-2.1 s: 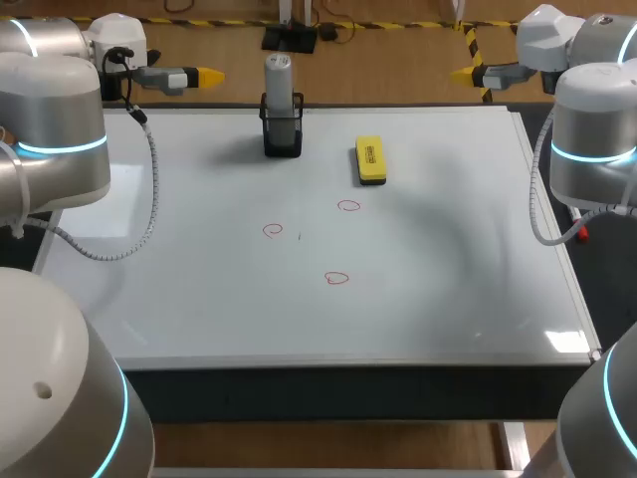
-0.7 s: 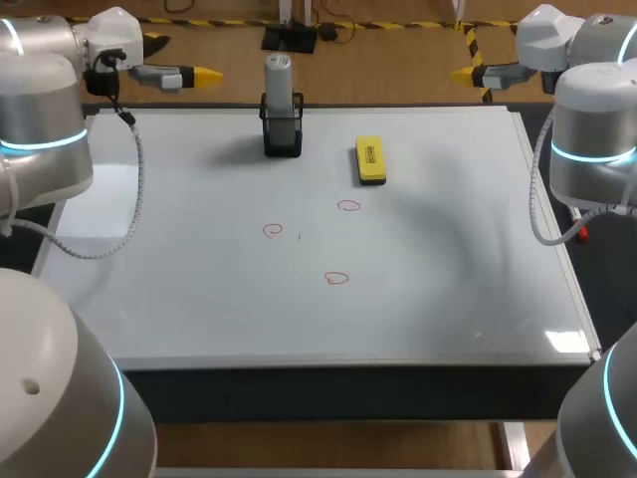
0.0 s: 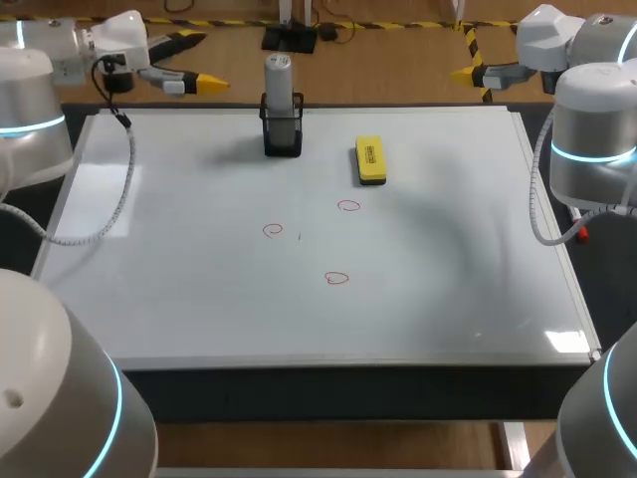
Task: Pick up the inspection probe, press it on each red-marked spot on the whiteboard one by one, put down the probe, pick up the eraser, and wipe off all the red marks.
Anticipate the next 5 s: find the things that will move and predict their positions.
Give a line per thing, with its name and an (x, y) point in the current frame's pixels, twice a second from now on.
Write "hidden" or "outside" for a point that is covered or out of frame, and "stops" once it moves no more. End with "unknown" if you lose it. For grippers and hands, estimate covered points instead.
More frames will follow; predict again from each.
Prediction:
gray inspection probe: (280, 102) (280, 102) (280, 102) (280, 102) (280, 102) (280, 102) (280, 102) (280, 96) (278, 87) (277, 77) (273, 65)
robot's left gripper: (214, 57) (234, 63) (253, 69) (270, 70) (285, 69) (291, 68) (289, 70) (287, 72) (284, 63) (284, 52) (282, 38)

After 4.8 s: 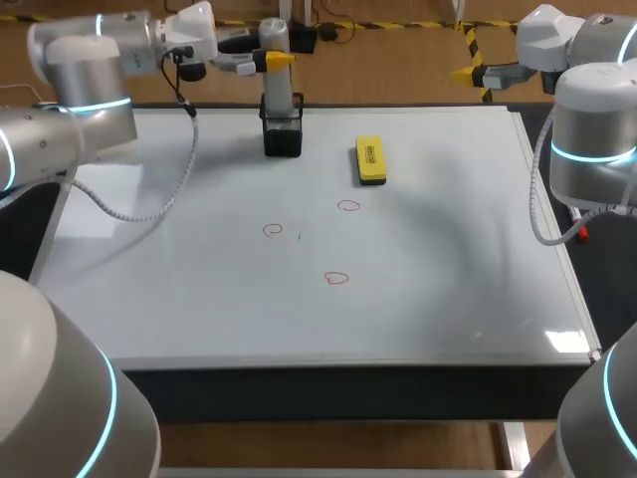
gray inspection probe: (277, 70) (269, 58) (252, 56) (224, 70) (198, 88) (187, 101) stops
robot's left gripper: (283, 44) (278, 32) (257, 28) (228, 44) (202, 62) (190, 74) stops
robot's right gripper: (482, 53) (482, 53) (482, 53) (482, 53) (482, 53) (482, 53) (482, 53) (460, 58) (435, 50) (408, 57) (401, 65)

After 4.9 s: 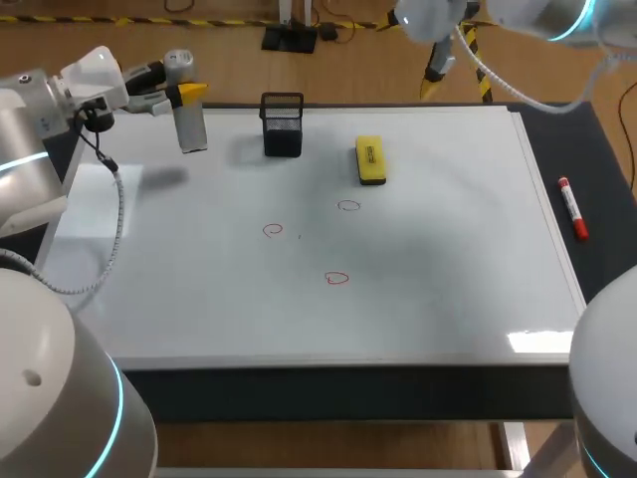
yellow whiteboard eraser: (371, 160) (371, 160) (371, 160) (371, 160) (371, 160) (371, 160) (371, 160) (372, 160) (384, 148) (416, 138) (448, 144)
robot's right gripper: (401, 65) (399, 64) (397, 76) (395, 108) (390, 134) (379, 147) (378, 156) (375, 157) (379, 146) (416, 131) (456, 142)

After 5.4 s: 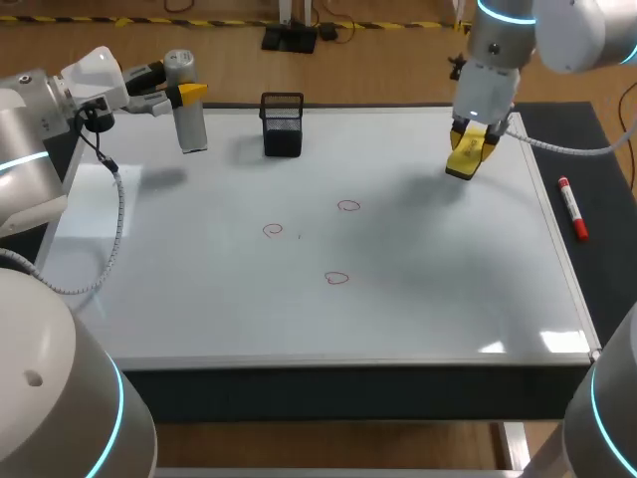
gray inspection probe: (186, 101) (186, 101) (194, 103) (222, 130) (242, 163) (256, 175) (263, 178) (268, 181) (270, 185) stops
robot's left gripper: (190, 74) (190, 74) (197, 76) (224, 104) (247, 137) (263, 150) (273, 154) (276, 157) (277, 161) stops

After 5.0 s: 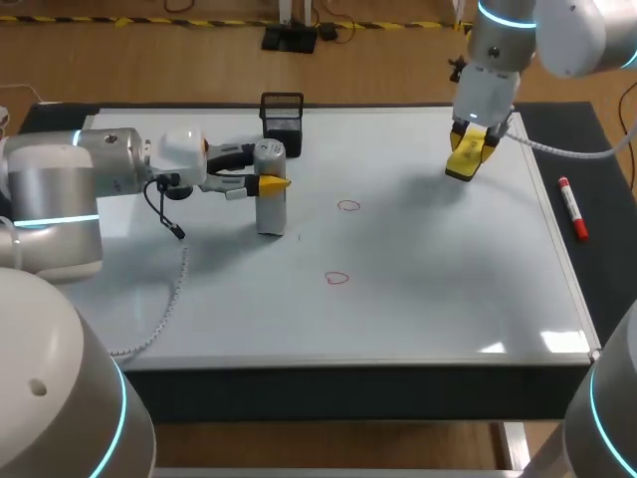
gray inspection probe: (271, 186) (267, 182) (239, 169) (187, 161) (144, 153) (121, 150) (113, 150) stops
yellow whiteboard eraser: (469, 154) (469, 154) (469, 154) (469, 154) (469, 154) (469, 154) (459, 157) (409, 171) (346, 190) (289, 210) (262, 222)
robot's left gripper: (279, 164) (279, 158) (245, 144) (186, 133) (146, 127) (119, 121) (113, 122) stops
robot's right gripper: (472, 152) (472, 152) (472, 152) (472, 152) (472, 152) (472, 152) (466, 154) (412, 168) (344, 187) (286, 209) (252, 220)

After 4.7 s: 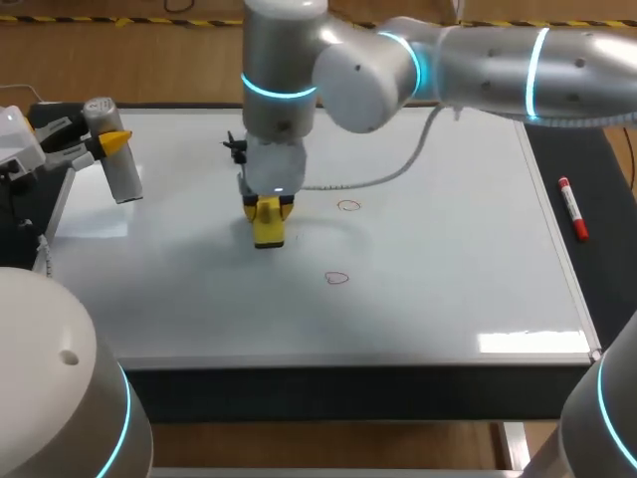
gray inspection probe: (113, 150) (113, 150) (113, 150) (113, 150) (113, 150) (113, 150) (113, 150) (114, 150) (114, 149) (114, 149) (140, 150)
yellow whiteboard eraser: (269, 219) (258, 224) (257, 226) (273, 222) (299, 210) (336, 187) (373, 165) (403, 159) (432, 157) (460, 155) (466, 154)
robot's left gripper: (113, 122) (113, 122) (113, 122) (113, 122) (113, 122) (113, 122) (113, 122) (113, 122) (113, 122) (113, 122) (139, 122)
robot's right gripper: (268, 216) (249, 222) (257, 224) (274, 219) (291, 215) (310, 189) (369, 160) (444, 154) (471, 152) stops

